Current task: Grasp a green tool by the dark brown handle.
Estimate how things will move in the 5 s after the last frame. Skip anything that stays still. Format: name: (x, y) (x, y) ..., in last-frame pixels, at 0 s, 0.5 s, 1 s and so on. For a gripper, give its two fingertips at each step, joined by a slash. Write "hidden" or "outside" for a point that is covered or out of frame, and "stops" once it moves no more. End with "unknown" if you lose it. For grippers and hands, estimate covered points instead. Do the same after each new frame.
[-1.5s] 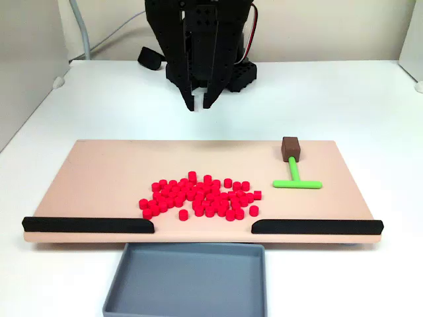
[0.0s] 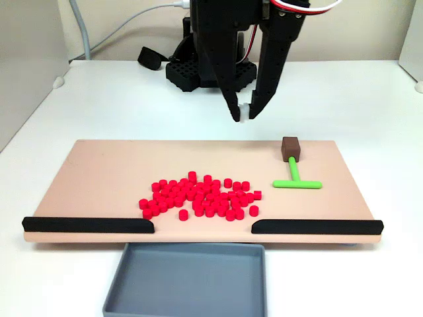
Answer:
gripper: (238, 120)/(238, 120) (281, 122)/(281, 122) (287, 131)/(290, 131) (280, 135)/(305, 135) (275, 137)/(300, 138) (270, 145)/(295, 145) (270, 146)/(296, 147) (274, 151)/(299, 152) (273, 150)/(294, 151) (276, 149)/(291, 150) (276, 149)/(286, 149)

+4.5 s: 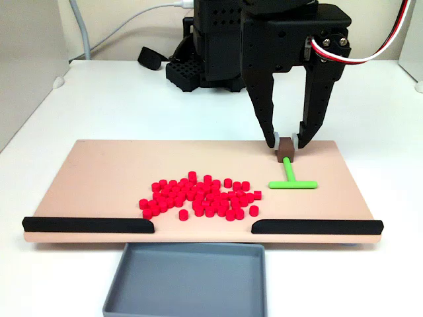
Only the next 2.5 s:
green tool with brown handle: (289, 167) (291, 166) (265, 130) (229, 114) (191, 104) (168, 98)
gripper: (276, 149)/(291, 150) (276, 149)/(286, 149) (248, 111)/(258, 111) (193, 94)/(204, 94) (155, 93)/(165, 93) (168, 85)/(178, 86)

